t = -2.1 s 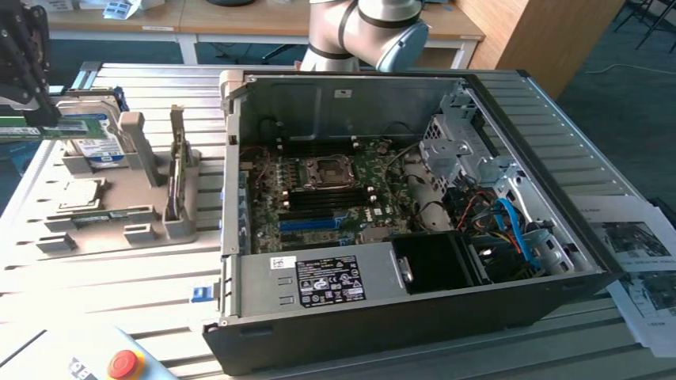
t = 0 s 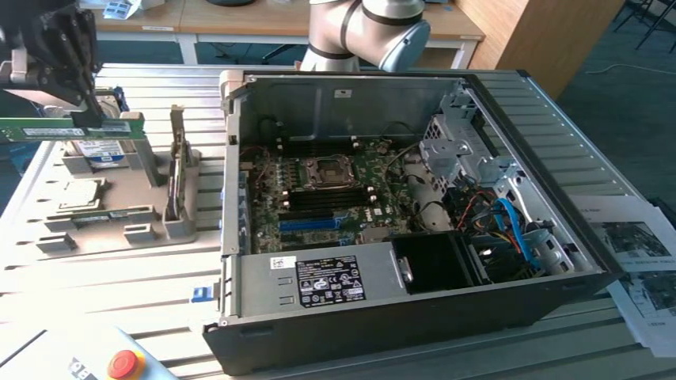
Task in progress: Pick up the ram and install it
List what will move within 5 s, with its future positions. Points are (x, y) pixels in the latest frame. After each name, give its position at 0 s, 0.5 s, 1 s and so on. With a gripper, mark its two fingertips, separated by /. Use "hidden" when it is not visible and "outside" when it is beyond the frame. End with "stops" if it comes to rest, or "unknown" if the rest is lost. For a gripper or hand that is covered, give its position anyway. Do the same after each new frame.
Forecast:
green RAM stick: (72, 130) (83, 130) (94, 130) (106, 131) (118, 132) (129, 133) (140, 134) (152, 135) (163, 136) (174, 137) (185, 138)
gripper: (93, 122)/(92, 123) (105, 123)/(104, 124) (117, 124)/(116, 125) (128, 125)/(128, 126) (139, 126)/(139, 127) (150, 126)/(149, 127) (161, 127)/(160, 128) (172, 128)/(172, 129) (183, 129)/(183, 130) (195, 130)/(194, 131) (206, 131)/(206, 132)

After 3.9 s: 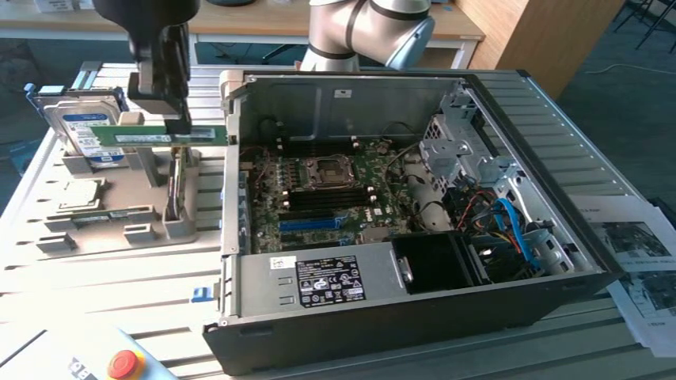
green RAM stick: (161, 136) (172, 137) (183, 138) (194, 138) (206, 139) (218, 140) (231, 141) (243, 141) (255, 142) (266, 143) (275, 143)
gripper: (181, 129)/(181, 130) (192, 130)/(192, 131) (204, 131)/(204, 132) (215, 132)/(215, 133) (226, 132)/(226, 133) (238, 133)/(238, 134) (250, 134)/(250, 135) (263, 135)/(263, 136) (275, 135)/(275, 136) (286, 136)/(287, 137) (297, 136)/(297, 137)

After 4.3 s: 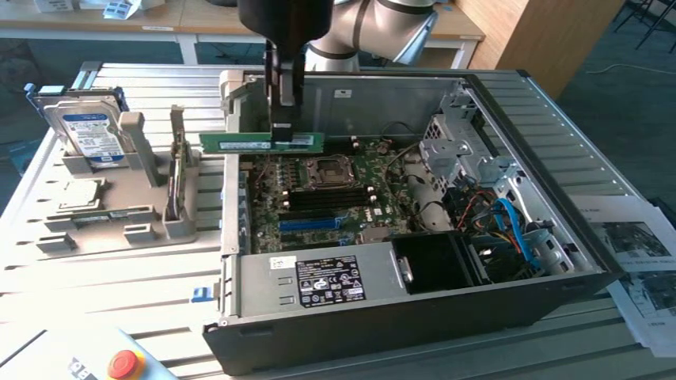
green RAM stick: (262, 142) (271, 143) (280, 143) (290, 143) (299, 144) (308, 144) (314, 144) (319, 144) (323, 144) (328, 144) (330, 141)
gripper: (282, 136)/(282, 137) (293, 136)/(293, 137) (303, 136)/(304, 137) (312, 136)/(312, 137) (319, 135)/(319, 136) (327, 135)/(327, 136) (336, 135)/(336, 136) (345, 135)/(345, 136) stops

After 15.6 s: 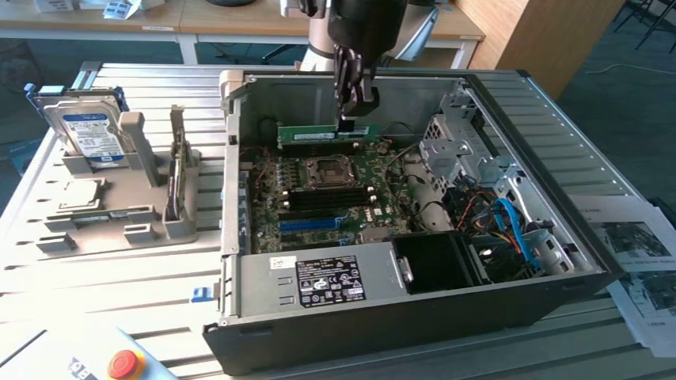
green RAM stick: (327, 135) (327, 138) (326, 142) (325, 146) (324, 151) (324, 156) (323, 160) (323, 163) (322, 167) (322, 171) (321, 174)
gripper: (343, 126)/(343, 127) (342, 130)/(343, 131) (342, 134)/(342, 135) (341, 138)/(341, 139) (340, 143)/(341, 144) (340, 148)/(340, 149) (339, 153)/(339, 154) (338, 157)/(338, 158) (338, 160)/(338, 161) (337, 164)/(337, 164) (337, 167)/(337, 168)

